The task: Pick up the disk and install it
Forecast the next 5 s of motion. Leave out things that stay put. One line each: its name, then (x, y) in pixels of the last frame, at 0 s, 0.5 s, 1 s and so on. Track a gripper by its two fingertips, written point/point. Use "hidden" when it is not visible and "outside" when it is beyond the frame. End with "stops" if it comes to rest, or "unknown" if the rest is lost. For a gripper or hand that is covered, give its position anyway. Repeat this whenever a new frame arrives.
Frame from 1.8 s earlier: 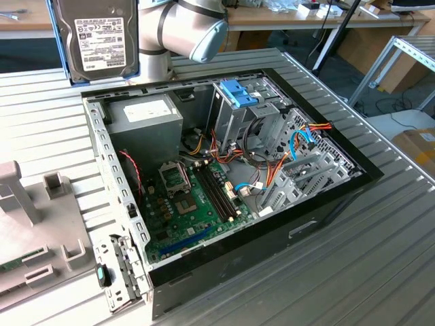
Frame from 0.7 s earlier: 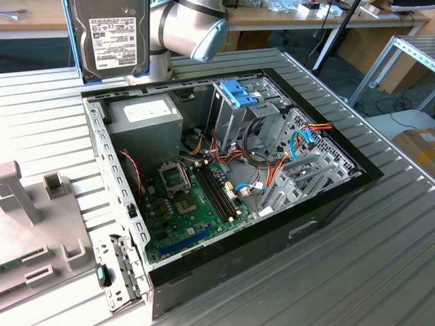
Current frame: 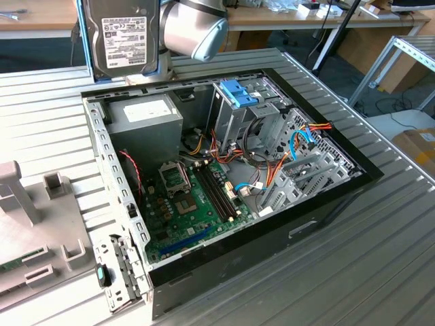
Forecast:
hard disk in blue caddy: (120, 26) (129, 29) (135, 31) (135, 31) (135, 31) (135, 31) (138, 32) (143, 32) (144, 32) stops
gripper: outside outside/(118, 2) outside/(122, 4) outside/(123, 4) outside/(123, 4) outside/(123, 5) outside/(125, 5) outside/(131, 6) stops

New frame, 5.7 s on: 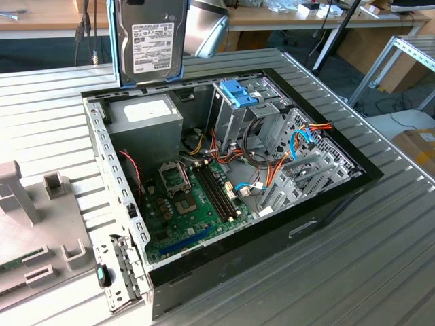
hard disk in blue caddy: (149, 32) (154, 33) (159, 35) (161, 36) (163, 38) (164, 39) (165, 40) (165, 40) (165, 41) stops
gripper: outside/(138, 6) outside/(144, 7) outside/(150, 10) (142, 1)/(150, 10) (144, 2)/(153, 12) (146, 4)/(154, 14) (146, 4)/(155, 14) (147, 4)/(155, 14) (147, 5)/(155, 15) stops

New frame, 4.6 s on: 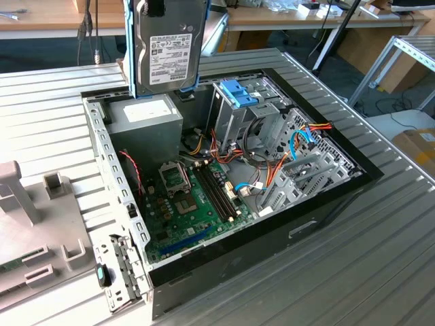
hard disk in blue caddy: (167, 43) (168, 44) (168, 44) (168, 44) (171, 44) (174, 45) (176, 47) (178, 49) (179, 50) (180, 51) (182, 53)
gripper: (149, 7)/(157, 17) (149, 7)/(157, 17) (150, 8)/(158, 18) (150, 8)/(158, 18) (154, 8)/(162, 18) (156, 10)/(165, 20) (158, 11)/(167, 22) stops

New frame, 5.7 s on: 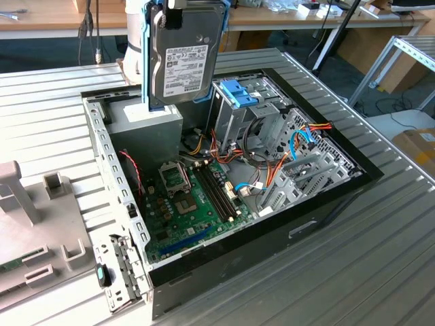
hard disk in blue caddy: (184, 54) (187, 57) (190, 56) (198, 56) (206, 55) (212, 55) (218, 54) (224, 53) (229, 53) (231, 55) (234, 57)
gripper: (165, 18)/(174, 29) (168, 21)/(177, 32) (173, 21)/(182, 31) (181, 20)/(191, 31) (191, 20)/(201, 30) (200, 20)/(211, 30) (207, 19)/(217, 29) (213, 19)/(223, 29) (218, 19)/(228, 29) (220, 21)/(231, 31) (223, 23)/(234, 33)

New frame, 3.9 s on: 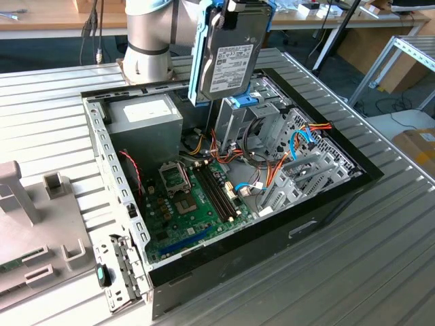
hard disk in blue caddy: (229, 53) (231, 55) (234, 57) (237, 59) (240, 63) (248, 71) (253, 77) (255, 80) (257, 82) (259, 84) (261, 86)
gripper: (218, 19)/(228, 29) (220, 20)/(230, 30) (222, 22)/(233, 33) (225, 24)/(236, 35) (230, 28)/(241, 39) (238, 35)/(249, 46) (245, 43)/(257, 55) (247, 45)/(259, 57) (248, 47)/(261, 59) (252, 50)/(265, 63) (252, 50)/(265, 63)

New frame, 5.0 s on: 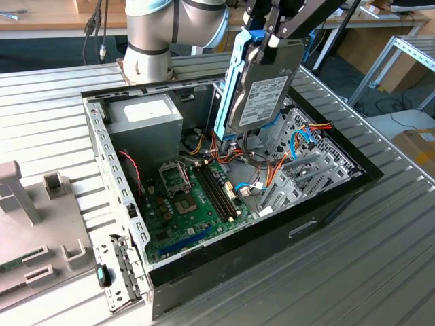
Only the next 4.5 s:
hard disk in blue caddy: (261, 86) (263, 88) (265, 90) (267, 92) (268, 93) (269, 93) (271, 93) (272, 92) (274, 92) (276, 91)
gripper: (252, 50)/(265, 63) (253, 50)/(265, 63) (255, 52)/(268, 65) (259, 57)/(273, 70) (260, 57)/(273, 70) (262, 57)/(276, 70) (263, 57)/(277, 69) (264, 57)/(278, 69) (268, 56)/(281, 69) (271, 56)/(284, 68)

